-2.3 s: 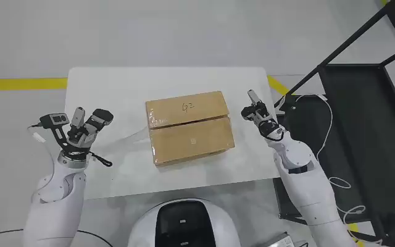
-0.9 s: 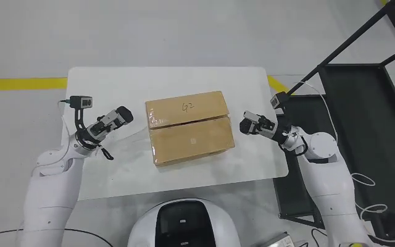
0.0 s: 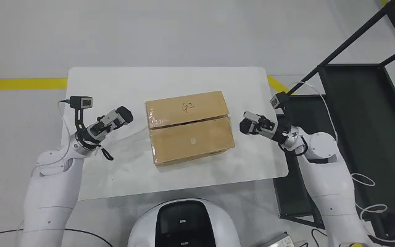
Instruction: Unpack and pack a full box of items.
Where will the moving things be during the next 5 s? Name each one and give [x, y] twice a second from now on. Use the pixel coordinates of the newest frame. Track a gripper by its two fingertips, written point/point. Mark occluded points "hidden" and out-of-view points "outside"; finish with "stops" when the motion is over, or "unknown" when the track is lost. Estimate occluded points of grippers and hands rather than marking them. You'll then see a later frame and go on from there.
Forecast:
brown cardboard box: [189, 128] [189, 128] [189, 128] [189, 128] [189, 128] [190, 129] [190, 132] [190, 133] [190, 133] [191, 135] [191, 137]
robot's right gripper: [245, 113]/[239, 123] [240, 113]/[238, 118] [235, 118]/[234, 123] [229, 116]/[231, 120] [229, 119]/[225, 124] [239, 123]/[227, 128] [238, 153]/[228, 153] [227, 163]/[225, 165] [221, 160]/[223, 161] [222, 163]/[224, 159] [255, 136]/[242, 137]

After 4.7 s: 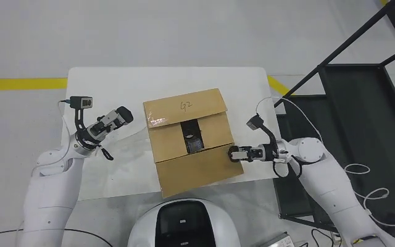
robot's left gripper: [132, 110]/[115, 114] [132, 110]/[115, 114] [132, 110]/[115, 114] [137, 113]/[122, 115] [163, 138]/[151, 137] [158, 125]/[145, 120] [156, 109]/[140, 105] [156, 109]/[140, 105] [157, 108]/[143, 103] [160, 92]/[152, 88] [157, 87]/[150, 83]
robot's right gripper: [233, 156]/[227, 154] [256, 129]/[242, 133] stops

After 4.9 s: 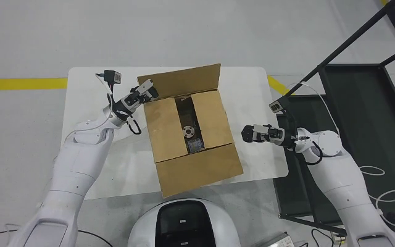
robot's left gripper: [157, 87]/[150, 83] [157, 87]/[150, 83] [153, 79]/[145, 73] [146, 69]/[145, 60] [147, 85]/[157, 79] [142, 93]/[154, 89] [128, 74]/[123, 68] [116, 92]/[102, 91] [106, 93]/[97, 91] stops

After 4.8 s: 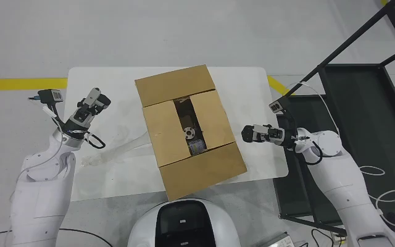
robot's left gripper: [106, 93]/[97, 91] [106, 93]/[97, 91] [106, 93]/[97, 91] [106, 93]/[97, 91] [106, 93]/[97, 91] [104, 91]/[96, 88] [100, 88]/[92, 84] [91, 82]/[79, 77] [96, 89]/[76, 90] [113, 103]/[95, 97] [107, 95]/[84, 87]
robot's right gripper: [255, 127]/[240, 132] [252, 127]/[239, 131] [223, 130]/[219, 134] [222, 128]/[219, 133] [196, 129]/[203, 134] [179, 135]/[190, 139] [172, 142]/[184, 145] [164, 147]/[167, 148] [137, 174]/[147, 167] [139, 172]/[148, 167] [167, 157]/[168, 156]

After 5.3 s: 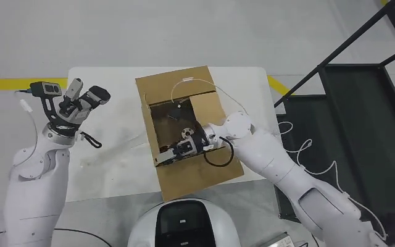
robot's left gripper: [106, 88]/[77, 82] [119, 95]/[96, 88] [114, 105]/[106, 94] [120, 114]/[119, 104] [139, 118]/[140, 107] [130, 107]/[128, 98] [140, 98]/[137, 94] [158, 97]/[160, 97] [169, 101]/[173, 96] [177, 99]/[180, 95] [183, 98]/[188, 94]
robot's right gripper: [158, 160]/[160, 158] [127, 177]/[137, 170] [146, 156]/[149, 155] [190, 135]/[182, 139] [208, 131]/[196, 135] [209, 133]/[196, 138] [212, 129]/[198, 133] [221, 124]/[207, 129] [224, 122]/[211, 127] [255, 115]/[239, 126] [257, 114]/[239, 125]

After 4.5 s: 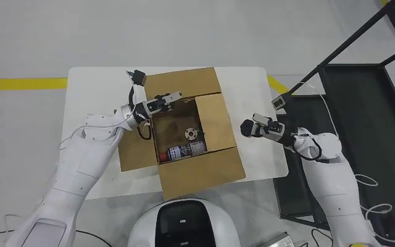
robot's left gripper: [177, 99]/[180, 95] [183, 98]/[188, 94] [203, 103]/[215, 95] [196, 105]/[210, 99] [194, 105]/[208, 100] [197, 108]/[213, 102] [219, 101]/[224, 92] [231, 104]/[237, 94] [219, 98]/[221, 92] [186, 92]/[184, 96] [141, 85]/[138, 92]
robot's right gripper: [255, 115]/[239, 126] [257, 114]/[239, 125] [278, 117]/[252, 128] [265, 123]/[243, 135] [253, 128]/[235, 139] [249, 128]/[233, 140] [239, 143]/[222, 152] [238, 127]/[224, 140] [268, 111]/[250, 124] [262, 111]/[251, 126] [238, 118]/[236, 132]

